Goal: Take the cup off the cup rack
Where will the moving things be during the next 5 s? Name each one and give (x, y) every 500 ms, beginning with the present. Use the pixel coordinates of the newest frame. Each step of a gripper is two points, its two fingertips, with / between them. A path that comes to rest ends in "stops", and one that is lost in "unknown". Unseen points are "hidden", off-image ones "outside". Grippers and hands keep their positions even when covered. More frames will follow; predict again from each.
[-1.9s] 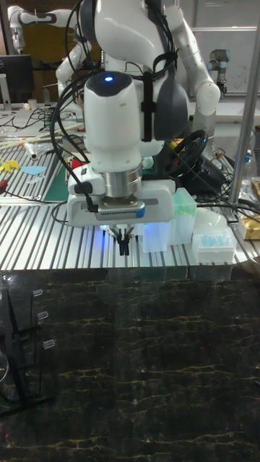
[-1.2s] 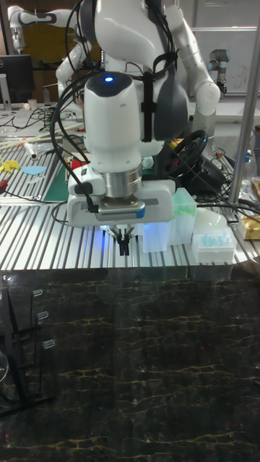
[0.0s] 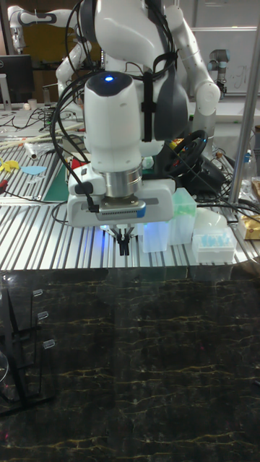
robot gripper: (122, 255)/(127, 255) (122, 255)/(127, 255) (122, 255)/(127, 255) (122, 256)/(128, 256) (123, 258)/(128, 258) (123, 259)/(128, 259) (123, 259)/(128, 259) (119, 263)/(124, 263) (111, 269)/(116, 269) (103, 274)/(108, 274) (100, 277)/(106, 277)

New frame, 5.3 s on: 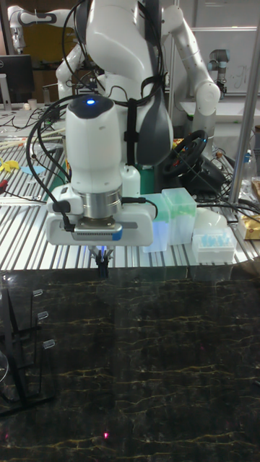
robot gripper: (101, 278)/(106, 278) (102, 280)/(107, 280) (103, 282)/(108, 282) (103, 283)/(109, 283) (104, 283)/(109, 283) (104, 283)/(109, 283) (104, 283)/(109, 283) (101, 283)/(106, 284) (98, 284)/(103, 284) (94, 284)/(100, 285) (90, 287)/(95, 288)

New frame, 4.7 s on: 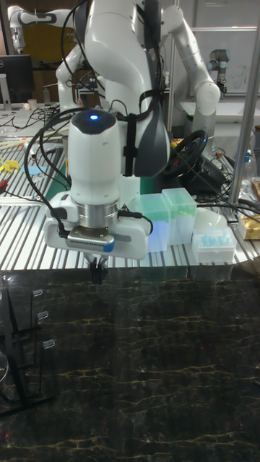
robot gripper: (94, 284)/(99, 285) (87, 289)/(93, 290) (81, 294)/(86, 295) (71, 296)/(76, 297) (54, 297)/(59, 299) (42, 298)/(47, 299) (29, 298)/(35, 300) (28, 299)/(34, 300) (26, 300)/(32, 302) (24, 301)/(29, 303) (22, 302)/(28, 304)

